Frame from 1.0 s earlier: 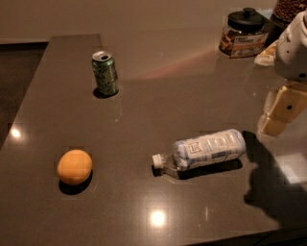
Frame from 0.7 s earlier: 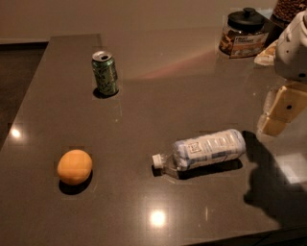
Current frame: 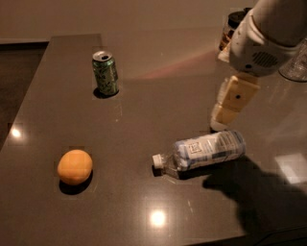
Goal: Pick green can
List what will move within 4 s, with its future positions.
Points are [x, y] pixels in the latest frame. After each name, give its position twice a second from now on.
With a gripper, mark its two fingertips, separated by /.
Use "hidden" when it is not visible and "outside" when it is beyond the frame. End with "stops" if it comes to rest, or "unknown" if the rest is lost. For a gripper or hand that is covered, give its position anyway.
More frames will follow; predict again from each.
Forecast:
green soda can: [105, 74] [105, 74] [105, 74] [105, 74] [105, 74] [105, 74] [105, 74] [104, 71] [106, 63]
robot gripper: [216, 127]/[220, 57] [174, 117]/[186, 54] [132, 108]/[152, 52] [100, 99]/[127, 49] [88, 92]/[118, 46] [84, 87]/[114, 47] [84, 82]/[112, 52] [91, 75]/[108, 57] [92, 63]/[110, 48]

